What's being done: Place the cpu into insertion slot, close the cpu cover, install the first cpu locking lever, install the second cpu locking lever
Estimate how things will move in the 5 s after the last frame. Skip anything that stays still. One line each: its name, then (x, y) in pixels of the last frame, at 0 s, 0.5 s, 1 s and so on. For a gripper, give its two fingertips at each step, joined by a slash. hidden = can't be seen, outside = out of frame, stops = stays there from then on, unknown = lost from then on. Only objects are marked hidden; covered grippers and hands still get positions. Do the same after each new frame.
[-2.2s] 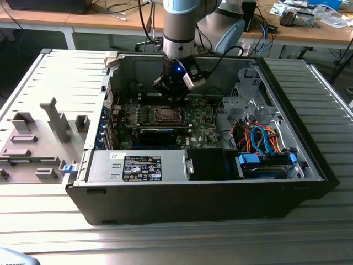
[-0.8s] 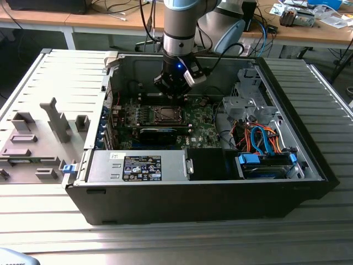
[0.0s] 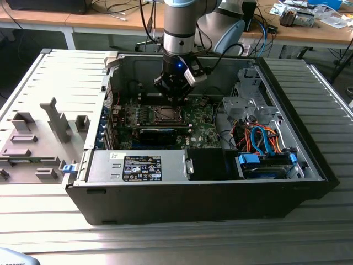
gripper: (174, 109)/(174, 109) (175, 113)/(175, 113) (175, 112)/(174, 112) (175, 107)/(175, 107) (175, 106)/(175, 106) (175, 106)/(175, 106) (175, 109)/(175, 109) (176, 114)/(176, 114) (174, 115)/(174, 115) (171, 117)/(171, 117) (166, 120)/(166, 120)

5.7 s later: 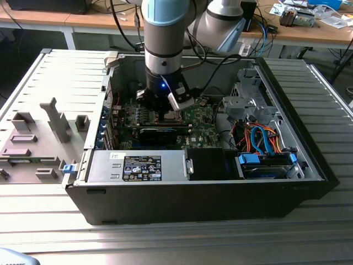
gripper: (162, 120)/(162, 120) (159, 121)/(158, 121) (155, 123)/(155, 123) (154, 123)/(154, 123) (154, 123)/(154, 123) (154, 124)/(154, 124) (154, 124)/(154, 124) (154, 123)/(154, 123) (154, 125)/(154, 125) stops

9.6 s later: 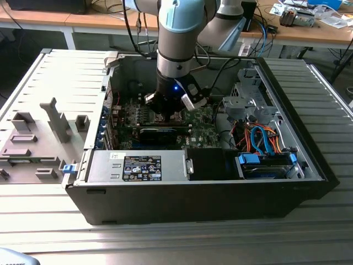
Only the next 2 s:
gripper: (167, 121)/(167, 121) (169, 117)/(169, 117) (170, 114)/(170, 114) (170, 108)/(170, 108) (170, 108)/(170, 108)

